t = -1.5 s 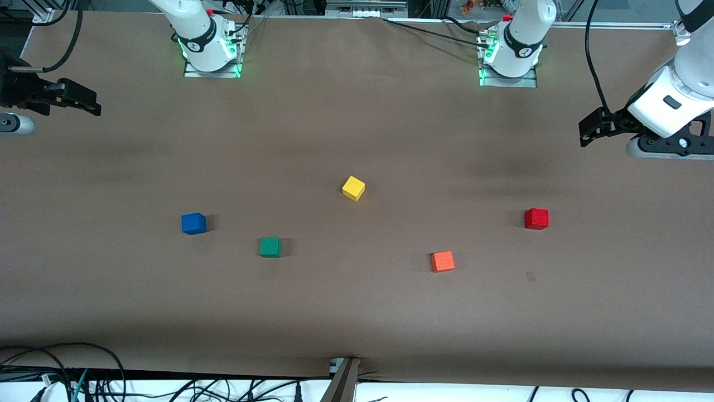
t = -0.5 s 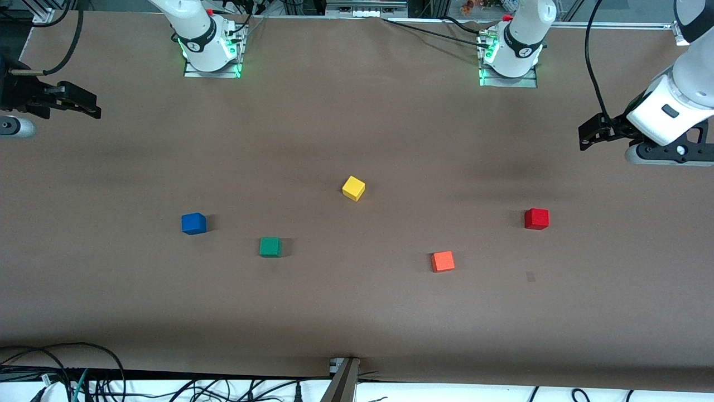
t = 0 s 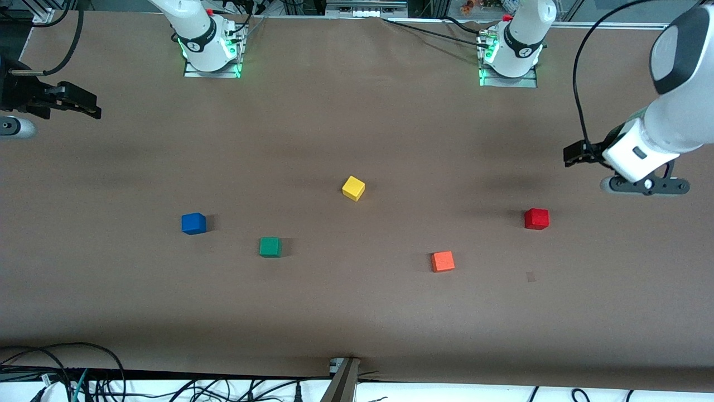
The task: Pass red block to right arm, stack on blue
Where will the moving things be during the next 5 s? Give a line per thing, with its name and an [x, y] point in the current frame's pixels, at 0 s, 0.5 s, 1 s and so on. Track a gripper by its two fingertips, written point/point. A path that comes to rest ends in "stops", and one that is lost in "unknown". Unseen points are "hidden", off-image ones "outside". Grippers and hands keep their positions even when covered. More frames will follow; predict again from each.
red block: [537, 219] [537, 219] [537, 219] [537, 219] [537, 219] [537, 219] [538, 219] [531, 218] [505, 220] [485, 223] [443, 213]
robot's left gripper: [567, 163]/[609, 165] [554, 193]/[592, 197] [541, 211]/[574, 218] [533, 219]/[563, 226] [525, 221]/[554, 226] [521, 219]/[549, 222] [527, 219]/[544, 221] [524, 215]/[542, 219] [499, 217]/[518, 223] [473, 217]/[490, 229] [431, 204]/[444, 223]
robot's right gripper: [51, 115]/[98, 115] [51, 115]/[98, 115] [51, 115]/[98, 115] [51, 115]/[98, 115] [51, 116]/[98, 115] [52, 116]/[99, 116] [54, 117]/[100, 117] [59, 120]/[104, 119] [67, 126]/[111, 125] [76, 133]/[118, 132] [133, 146]/[164, 141]

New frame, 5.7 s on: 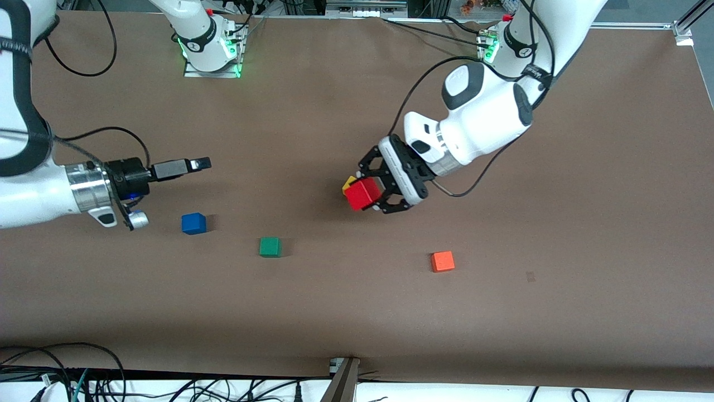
red block: [363, 193] [333, 185] [307, 181] [292, 185] [288, 188] [289, 189] [288, 191] [272, 198] [243, 205] [220, 209] [200, 212]
robot's left gripper: [352, 186]/[363, 207] [322, 174]/[329, 197] [300, 170]/[306, 193] [283, 176]/[289, 199] [280, 178]/[287, 201] [281, 180]/[287, 202] [287, 179]/[300, 217] [305, 183]/[316, 223] [351, 182]/[356, 223] [400, 178]/[411, 216] [462, 194]/[484, 224]
robot's right gripper: [202, 165]/[211, 161] [237, 183]/[230, 184] [267, 183]/[253, 186] [286, 179]/[270, 183] [295, 184]/[281, 189] [295, 186]/[286, 189] [294, 187]/[285, 189] [278, 196]/[271, 197] [242, 206]/[246, 204] [195, 209]/[211, 207] [182, 216]/[202, 215]

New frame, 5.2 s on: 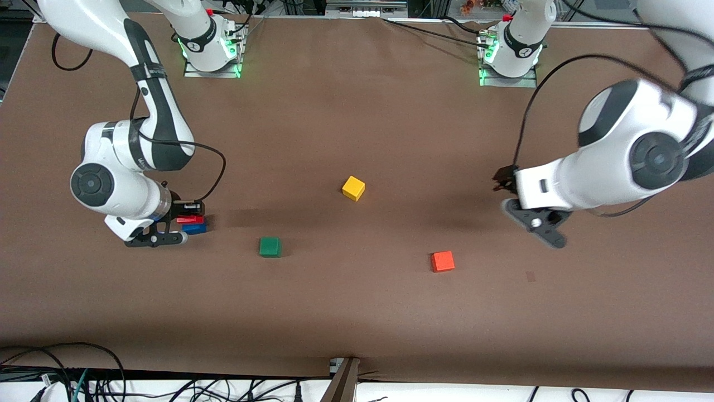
robot's left gripper: [496, 187]/[527, 211] [570, 147]/[620, 160] [618, 141]/[670, 143] [597, 142]/[643, 142] [585, 142]/[629, 142] [585, 142]/[629, 143] [583, 146]/[627, 146] [582, 147]/[625, 148] [581, 148]/[625, 149] [585, 147]/[630, 147] [584, 144]/[629, 145]
robot's right gripper: [180, 215]/[199, 214] [178, 210]/[198, 207] [172, 214]/[190, 211] [172, 219]/[191, 215] [174, 219]/[192, 216] [175, 219]/[193, 216] [176, 220]/[194, 216] [166, 223]/[196, 218] [151, 224]/[185, 218] [119, 205]/[157, 199] [91, 175]/[133, 169]

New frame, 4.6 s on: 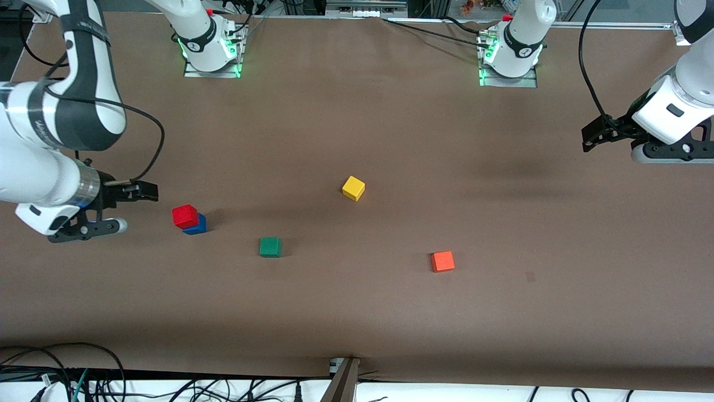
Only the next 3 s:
robot's right gripper: [116, 204]/[154, 198] [88, 170]/[130, 164] [62, 139]/[106, 135] [35, 110]/[81, 108] stops

